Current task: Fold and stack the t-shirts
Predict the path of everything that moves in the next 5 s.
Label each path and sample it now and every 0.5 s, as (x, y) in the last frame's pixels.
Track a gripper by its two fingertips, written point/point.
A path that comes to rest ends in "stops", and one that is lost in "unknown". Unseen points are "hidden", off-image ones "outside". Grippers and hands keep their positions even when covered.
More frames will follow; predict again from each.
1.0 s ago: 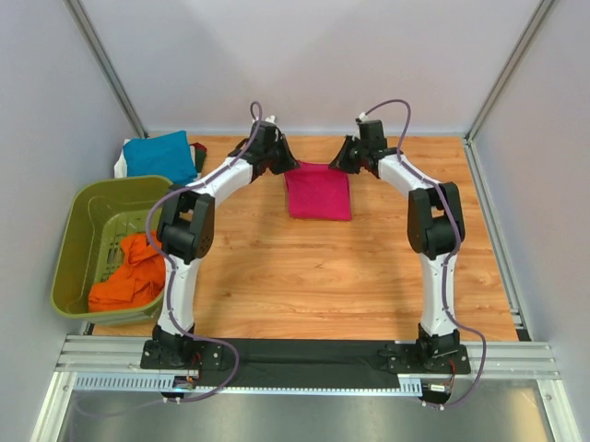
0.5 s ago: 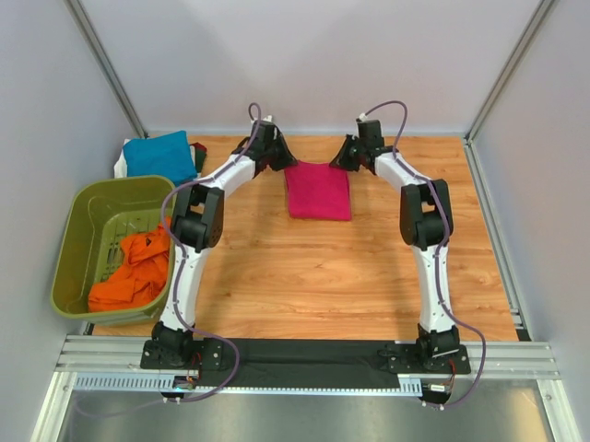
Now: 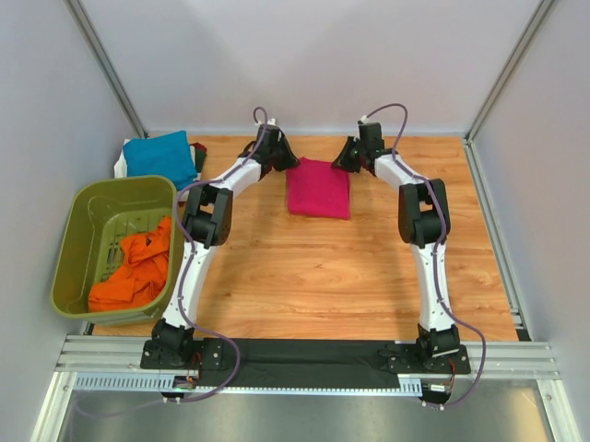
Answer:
folded magenta t-shirt: (319, 189) (319, 189) (319, 189) (319, 189) (316, 187) (306, 184) (262, 174) (231, 162) (210, 152) (190, 146) (173, 149)
robot's left gripper: (299, 163)/(299, 163) (281, 136)/(304, 133) (276, 185)/(298, 181) (285, 192)/(303, 185) (298, 186)/(307, 182) (288, 177)/(288, 177) (256, 153)/(256, 153) (222, 140)/(222, 140) (198, 126)/(198, 126) (181, 123)/(181, 123) (160, 132)/(160, 132)
robot's right gripper: (335, 165)/(335, 166) (335, 135)/(357, 142) (351, 178)/(373, 187) (363, 179)/(385, 189) (363, 185)/(385, 195) (368, 182)/(394, 194) (372, 191)/(398, 202) (373, 200)/(400, 211) stops

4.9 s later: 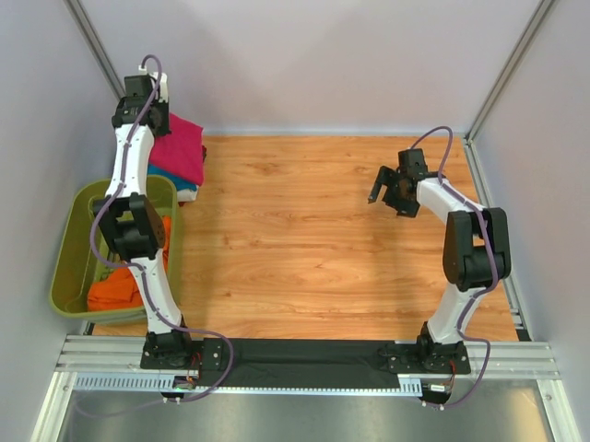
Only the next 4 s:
robot's left gripper: (163, 130)/(163, 130) (149, 145)/(149, 145) (132, 141)/(160, 140) (110, 95)/(142, 90) (158, 140)/(158, 140) (145, 153)/(145, 153) (137, 154)/(145, 148) (124, 137)/(150, 125) (140, 185)/(172, 179)
robot's right gripper: (371, 202)/(397, 213) (369, 202)/(394, 213) (364, 200)/(390, 211) (370, 177)/(397, 188) (367, 190)/(393, 200) (363, 196)/(389, 206) (362, 194)/(388, 204) (371, 177)/(398, 186) (391, 193)/(420, 202)

